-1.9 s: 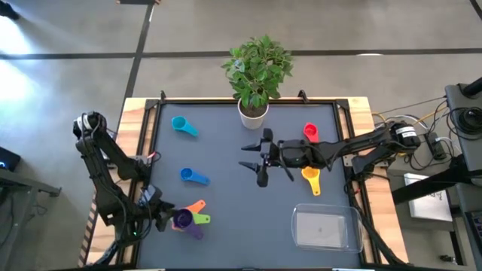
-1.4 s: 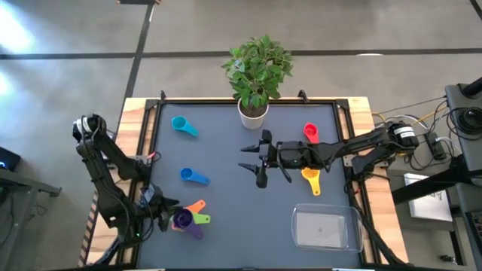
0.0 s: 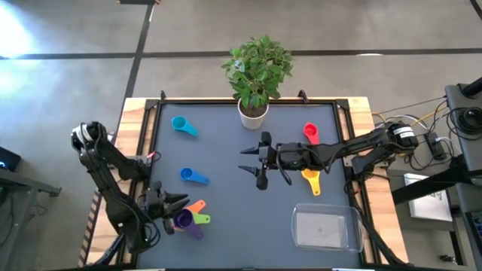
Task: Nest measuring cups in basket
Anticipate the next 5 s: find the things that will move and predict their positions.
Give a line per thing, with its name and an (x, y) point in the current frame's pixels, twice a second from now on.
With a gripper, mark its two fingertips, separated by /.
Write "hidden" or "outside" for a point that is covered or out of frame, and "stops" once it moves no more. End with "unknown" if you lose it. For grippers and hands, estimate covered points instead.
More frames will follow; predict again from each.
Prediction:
robot's left gripper: (189, 196)/(190, 200) (193, 196)/(194, 199) (193, 195)/(194, 198) (193, 192)/(195, 195) (191, 177)/(192, 179) (198, 194)/(198, 197) (211, 186)/(210, 189) stops
robot's right gripper: (238, 166)/(240, 154) (239, 167)/(240, 154) (238, 164)/(240, 152) (245, 160)/(247, 149) (251, 165)/(254, 153) (253, 179)/(253, 167) (256, 185)/(255, 173) (267, 182)/(267, 170) (277, 179)/(277, 168) (291, 179)/(292, 168) (308, 175)/(313, 166)

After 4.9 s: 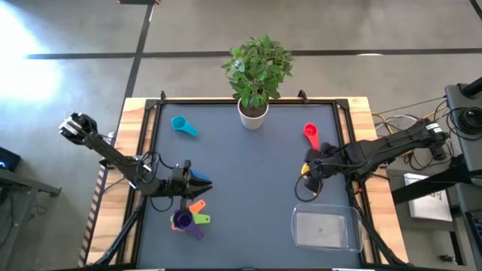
yellow measuring cup: (312, 178) (312, 178) (312, 178) (309, 177) (294, 172) (278, 171) (261, 174) (248, 173) (244, 167) (239, 162) (236, 158)
robot's left gripper: (212, 184)/(212, 187) (212, 184)/(212, 187) (212, 184)/(212, 187) (212, 184)/(212, 187) (212, 184)/(212, 187) (212, 183)/(212, 186) (212, 181)/(213, 186) (212, 180)/(213, 186) (211, 175)/(213, 183) (210, 165)/(215, 174) (214, 161)/(221, 169)
robot's right gripper: (306, 175)/(310, 166) (315, 170)/(321, 162) (315, 167)/(322, 160) (314, 168)/(319, 163) (308, 164)/(308, 164) (273, 160)/(273, 160) (256, 164)/(256, 164) (246, 166)/(246, 166) (246, 167)/(246, 167) (238, 156)/(238, 156) (239, 148)/(239, 148)

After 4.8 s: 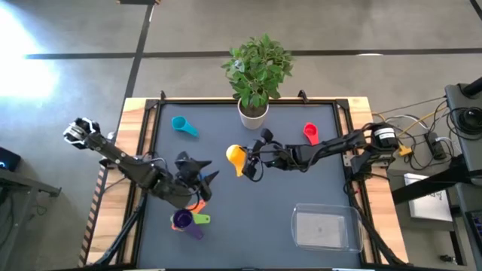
yellow measuring cup: (236, 158) (235, 159) (234, 160) (233, 161) (233, 161) (233, 163) (233, 164) (231, 164) (230, 165) (224, 171) (213, 179)
robot's left gripper: (212, 162)/(219, 170) (214, 161)/(221, 168) (220, 156)/(227, 163) (223, 151)/(229, 157) (224, 154)/(231, 161) (227, 156)/(227, 157) (226, 156)/(227, 157) (225, 152)/(230, 157) (226, 152)/(227, 153) (225, 153)/(225, 153) (213, 159)/(213, 159)
robot's right gripper: (240, 148)/(240, 148) (238, 149)/(238, 149) (237, 150)/(237, 150) (236, 150)/(236, 150) (234, 151)/(234, 151) (234, 153)/(234, 153) (233, 153)/(233, 153) (230, 154)/(230, 154) (230, 154)/(230, 154) (228, 157)/(229, 154) (229, 158)/(232, 147)

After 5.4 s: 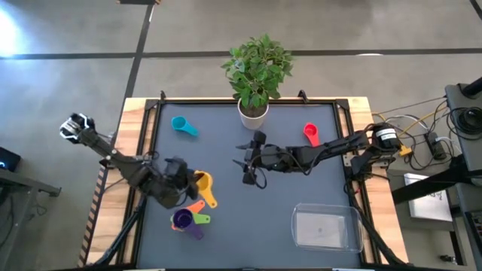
yellow measuring cup: (205, 186) (191, 202) (183, 214) (179, 221) (181, 222) (185, 219) (184, 216) stops
purple measuring cup: (187, 223) (187, 223) (187, 223) (187, 223) (186, 222) (186, 221) (185, 218) (186, 214) stops
green measuring cup: (188, 220) (188, 220) (188, 220) (188, 220) (187, 219) (186, 216) (185, 213) (182, 210) stops
robot's left gripper: (203, 174)/(203, 174) (189, 194)/(189, 195) (181, 204)/(181, 204) (175, 212)/(176, 212) (180, 215)/(181, 215) (177, 209)/(177, 209) (175, 209)/(179, 211) (171, 212)/(182, 218) (171, 205)/(181, 213) (171, 201)/(179, 209) (174, 205)/(179, 211)

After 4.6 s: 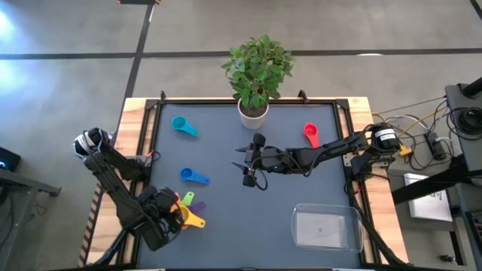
yellow measuring cup: (186, 215) (187, 215) (188, 215) (188, 214) (186, 211) (185, 209) stops
purple measuring cup: (187, 213) (188, 212) (189, 212) (189, 210) (187, 207) (186, 206) stops
robot's left gripper: (172, 201)/(179, 209) (174, 205)/(179, 211) (178, 207)/(178, 208) (180, 206)/(181, 206) (176, 203)/(176, 203) (173, 203)/(174, 203) (173, 201)/(174, 201) (175, 198)/(175, 198) (171, 200)/(176, 204) (170, 207)/(175, 213) (173, 210)/(177, 217)

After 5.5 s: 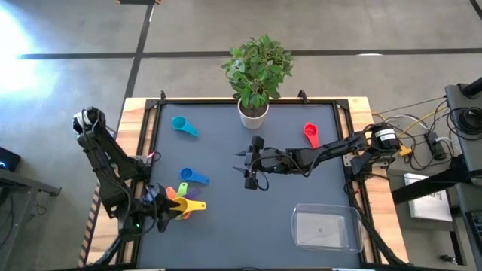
teal measuring cup: (183, 126) (183, 126) (183, 126) (183, 126) (183, 126) (183, 126) (184, 124) (183, 135) (181, 168) (182, 186) (185, 197)
robot's left gripper: (180, 206)/(183, 212) (184, 187)/(187, 191) (179, 162)/(184, 165) (186, 144)/(193, 151) (181, 128)/(188, 135) (176, 125)/(182, 136) (177, 128)/(180, 134) (179, 143)/(180, 144) (178, 179)/(178, 179) (170, 200)/(170, 200) (174, 208)/(174, 208)

